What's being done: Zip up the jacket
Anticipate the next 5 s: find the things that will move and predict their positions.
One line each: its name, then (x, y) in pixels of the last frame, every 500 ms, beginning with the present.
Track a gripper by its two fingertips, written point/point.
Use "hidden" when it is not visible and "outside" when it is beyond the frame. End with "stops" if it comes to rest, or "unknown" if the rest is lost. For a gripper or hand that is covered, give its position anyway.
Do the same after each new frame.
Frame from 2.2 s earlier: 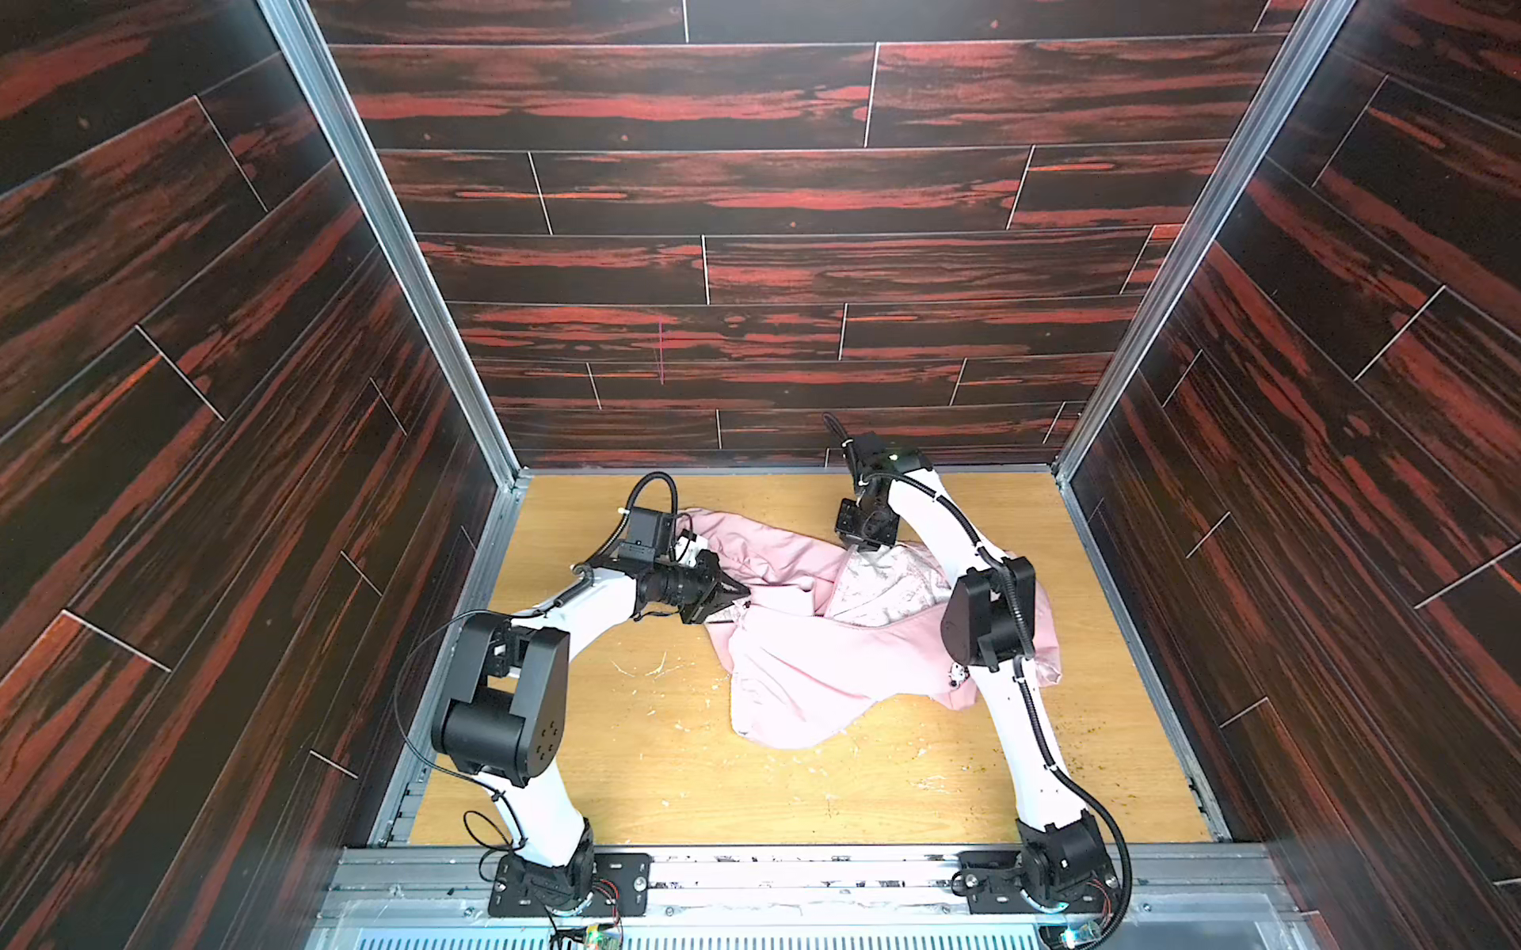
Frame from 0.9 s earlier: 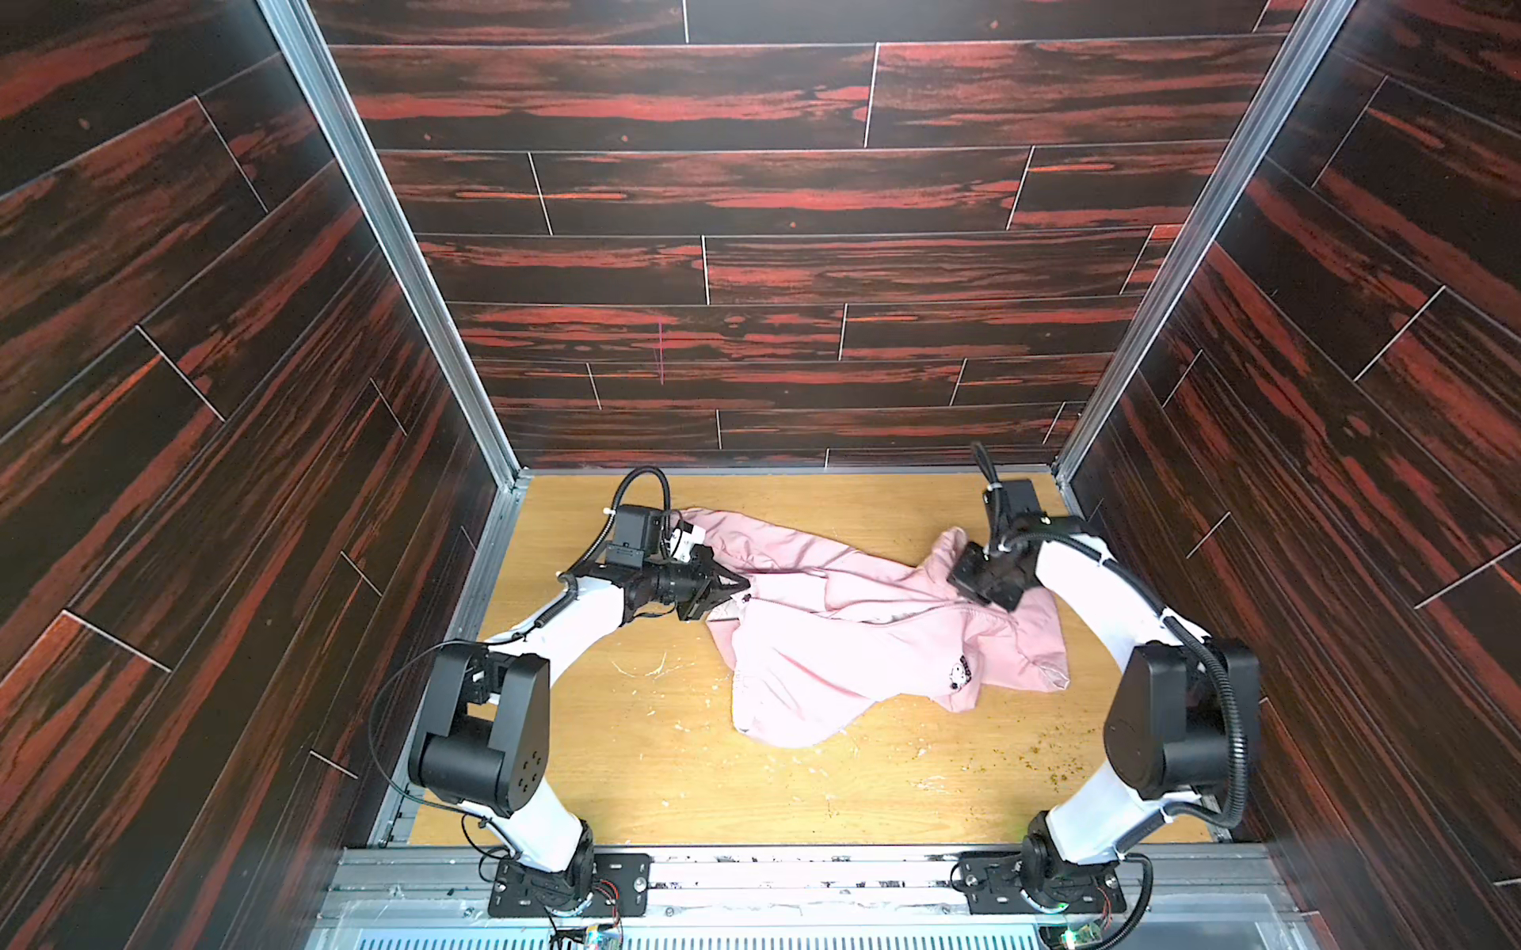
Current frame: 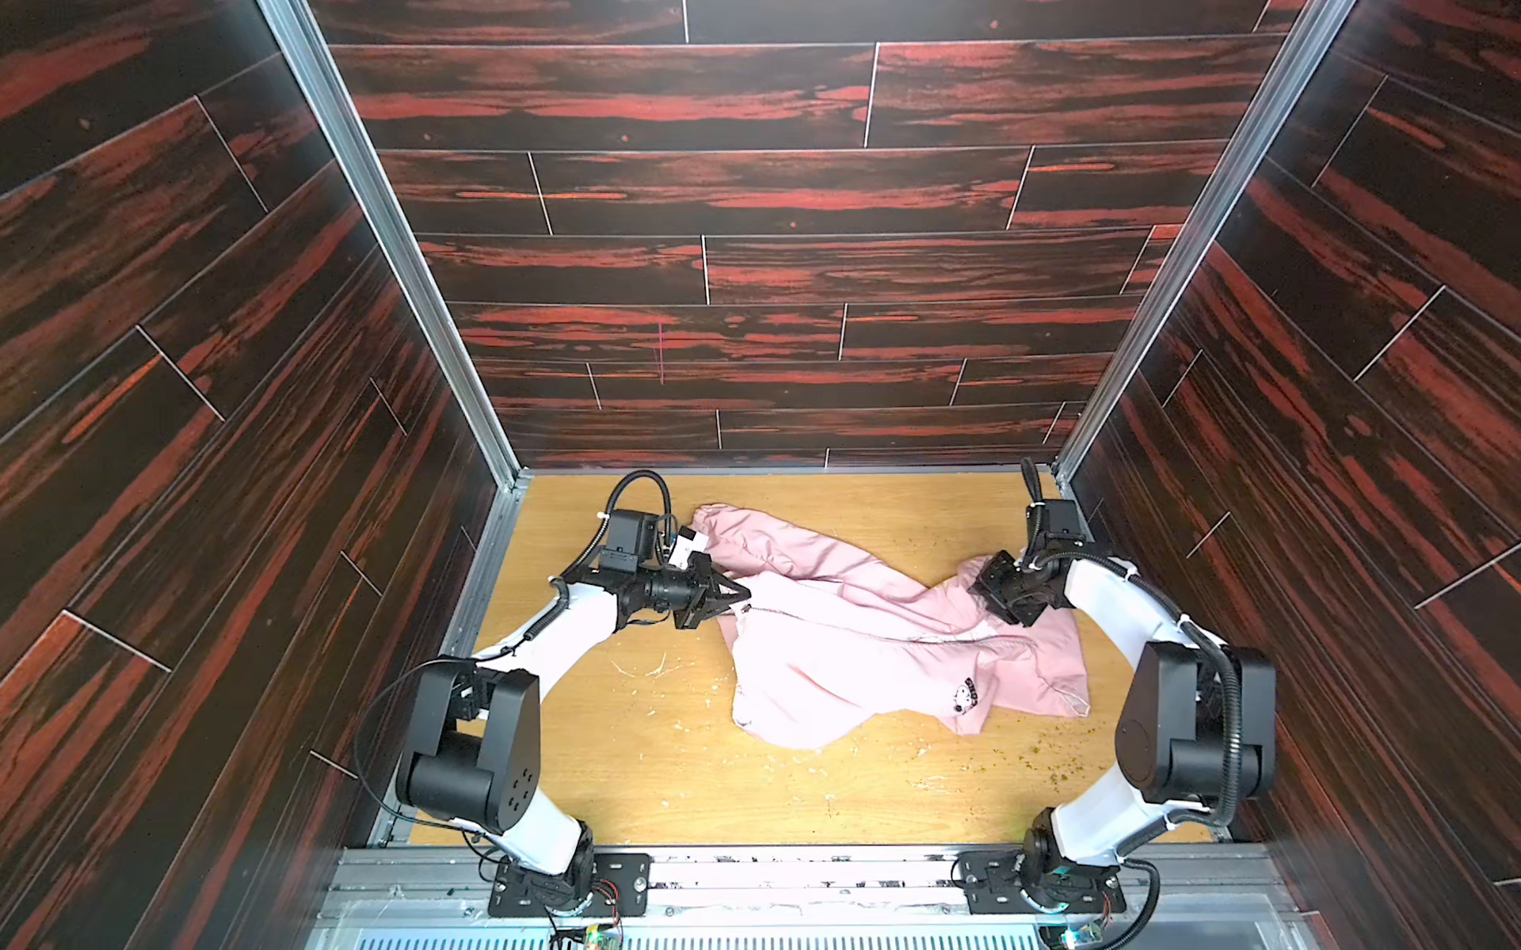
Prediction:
left gripper: (751, 591)/(751, 596) (753, 591)/(753, 596) (754, 591)/(754, 596) (756, 591)/(756, 596) (756, 591)/(756, 596) (755, 592)/(748, 608) (751, 591)/(734, 620) (747, 594)/(728, 619) (752, 601)/(736, 624) (758, 596)/(748, 613) (764, 588)/(762, 594)
right gripper: (977, 589)/(984, 598) (902, 580)/(911, 590) (826, 572)/(838, 581) (751, 563)/(765, 572) (754, 571)/(762, 576) (755, 575)/(759, 577) stops

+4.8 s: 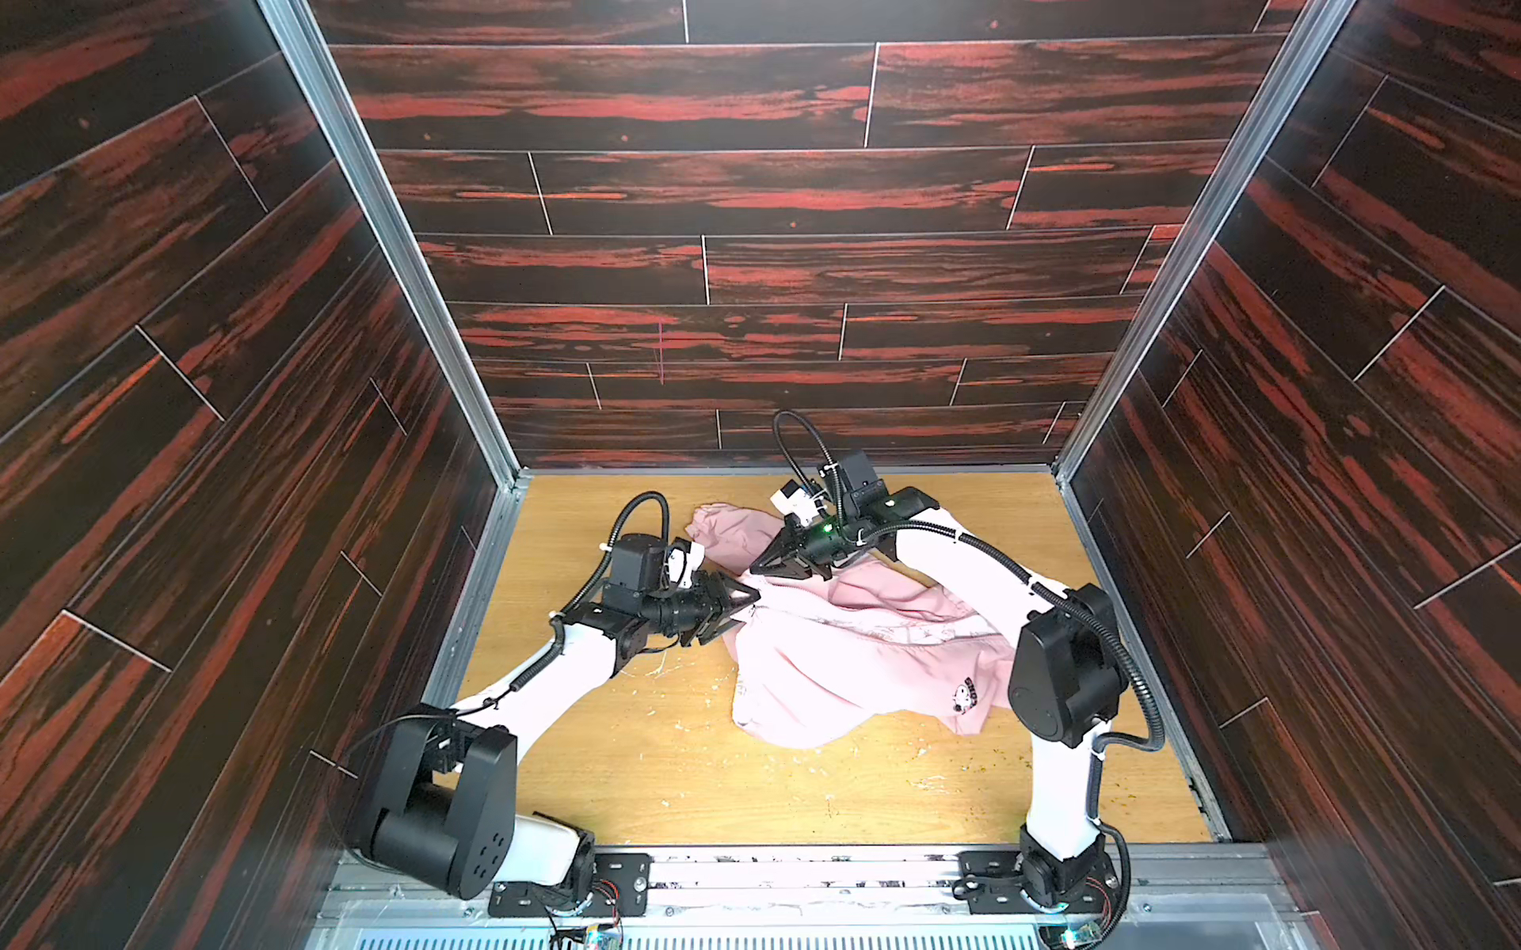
left gripper: (760, 591)/(758, 598) (770, 582)/(768, 587) (771, 580)/(768, 584) (775, 581)/(773, 586) (782, 575)/(782, 580) (787, 572)/(787, 577) (787, 570)/(787, 575) (787, 570)/(787, 575) (787, 568)/(787, 573) (786, 567)/(783, 578) (783, 564)/(767, 600)
right gripper: (751, 568)/(753, 570) (749, 560)/(751, 565) (755, 557)/(758, 562) (785, 545)/(795, 556) (799, 560)/(804, 571) (789, 570)/(791, 579) (787, 570)/(789, 579) stops

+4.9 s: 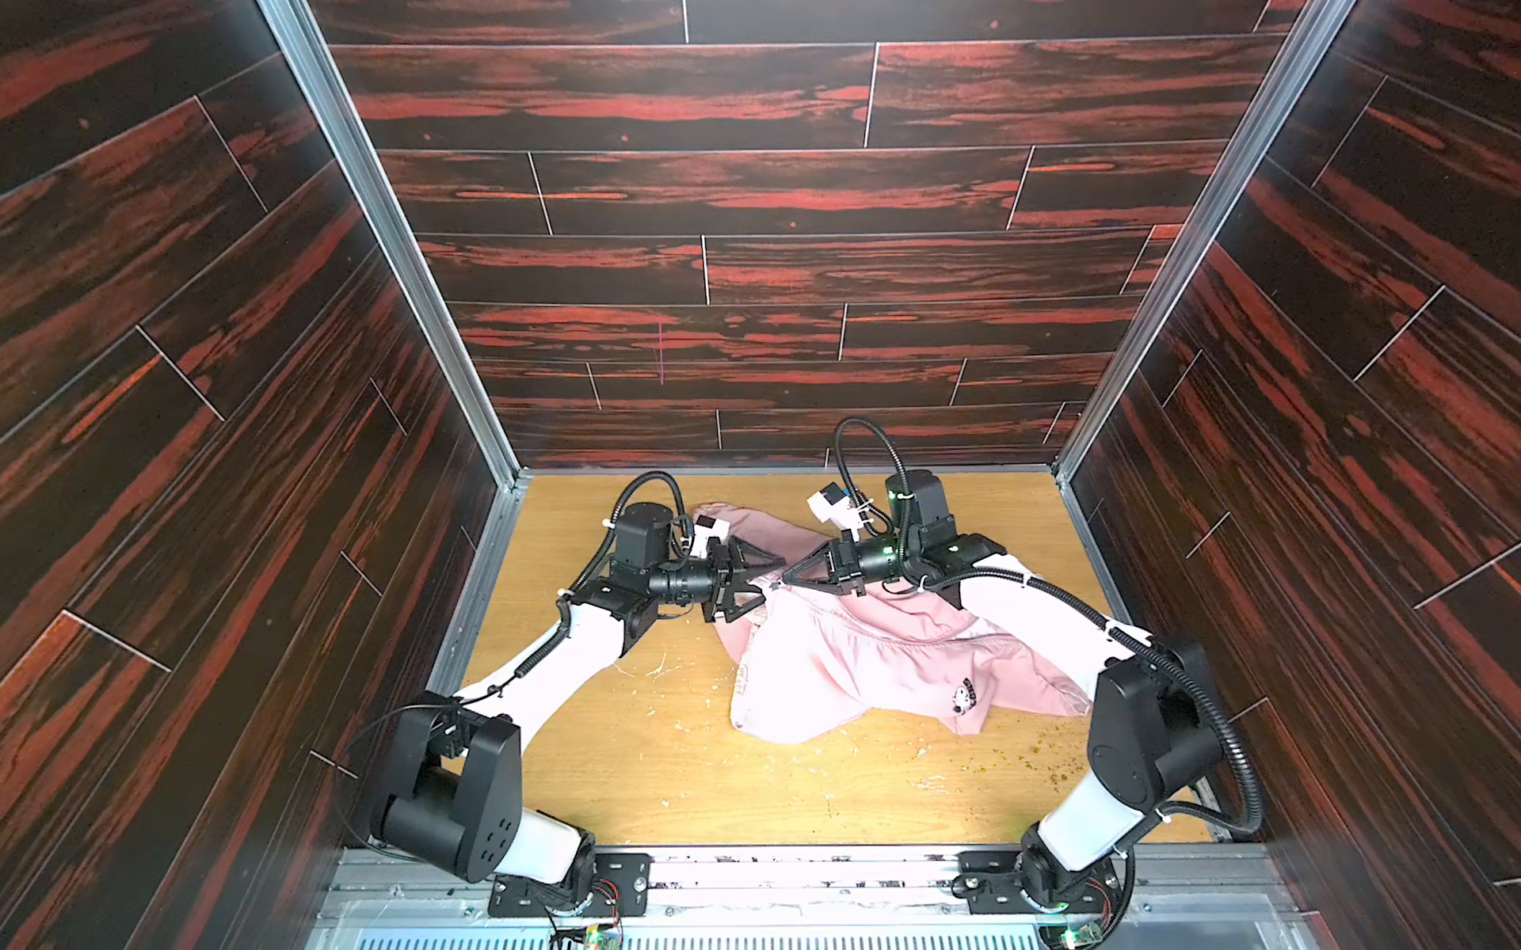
left gripper: (784, 563)/(768, 601) (780, 568)/(763, 598) (775, 582)/(758, 610) (776, 592)/(769, 608) (776, 601)/(776, 606) (769, 603)/(769, 608) (773, 590)/(760, 612) (771, 596)/(768, 605) (761, 600)/(760, 605) (748, 600)/(747, 604) (723, 588)/(723, 593)
right gripper: (780, 577)/(782, 579) (780, 579)/(782, 582) (780, 577)/(782, 579) (780, 577)/(782, 581) (780, 578)/(783, 583) (784, 585)/(786, 588) (784, 587)/(787, 589) (784, 587)/(787, 589) (792, 588)/(794, 590) (800, 588)/(802, 590) (815, 581)/(817, 584)

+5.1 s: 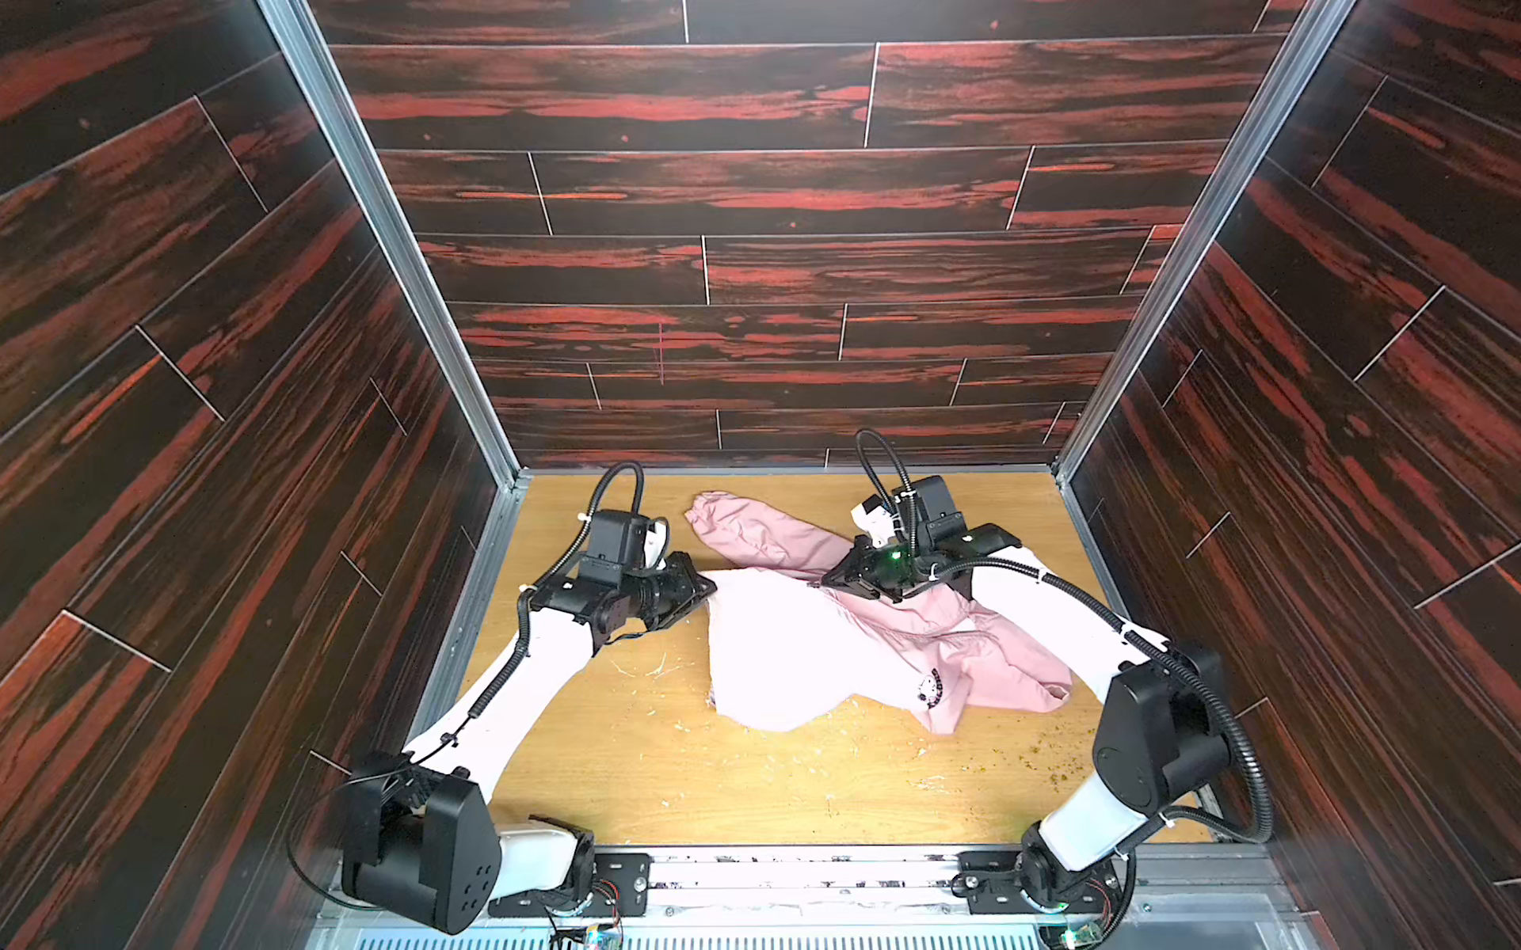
pink jacket: (863, 629) (863, 620) (861, 616) (853, 610) (846, 608) (843, 606) (839, 606) (834, 606) stops
left gripper: (715, 584)/(715, 589) (711, 570)/(711, 575) (701, 569)/(701, 574) (684, 565)/(684, 572) (674, 565)/(677, 572) (668, 565)/(670, 573) (662, 568)/(665, 575) (653, 570)/(656, 577) (649, 572)/(651, 579) (645, 570)/(649, 579) (630, 532)/(654, 573)
right gripper: (820, 579)/(822, 582) (839, 568)/(841, 570) (852, 562)/(855, 564) (866, 558)/(869, 560) (888, 553)/(890, 556) (905, 551)/(907, 554) (928, 554)/(931, 556) (952, 561)/(954, 563) (967, 563)/(970, 565) (966, 562)/(971, 566) (961, 547)/(987, 571)

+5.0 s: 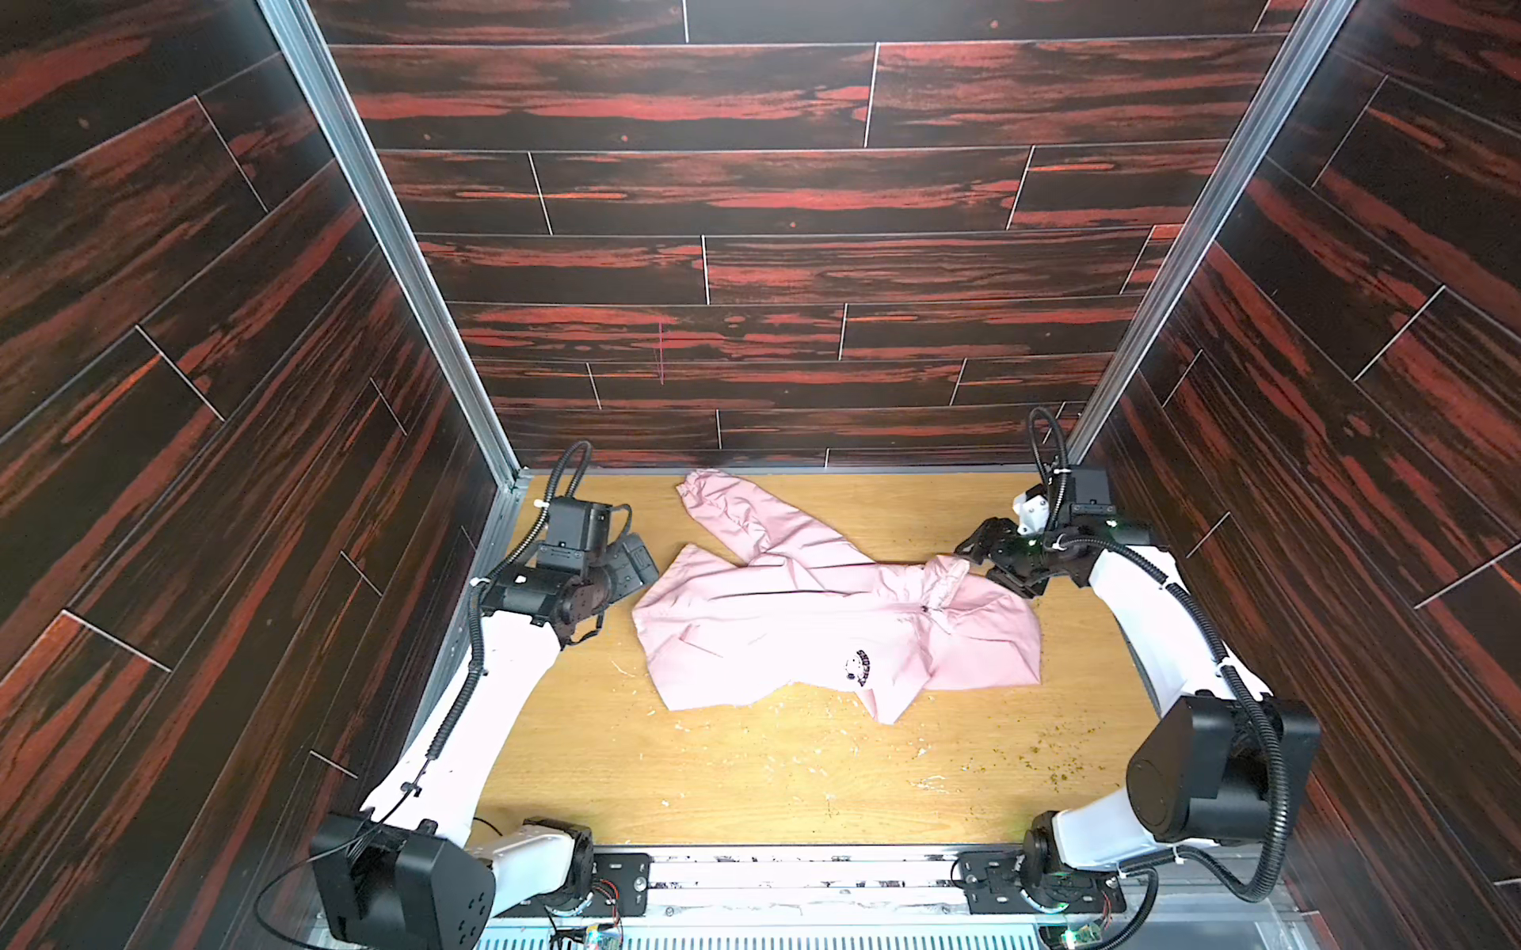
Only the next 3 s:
left gripper: (632, 534)/(656, 575) (601, 499)/(623, 549) (587, 568)/(613, 608) (593, 597)/(621, 618) (591, 597)/(617, 608) stops
right gripper: (955, 551)/(984, 575) (1036, 484)/(1029, 515) (1036, 511)/(1022, 546) (1008, 574)/(994, 610) (986, 595)/(974, 633) stops

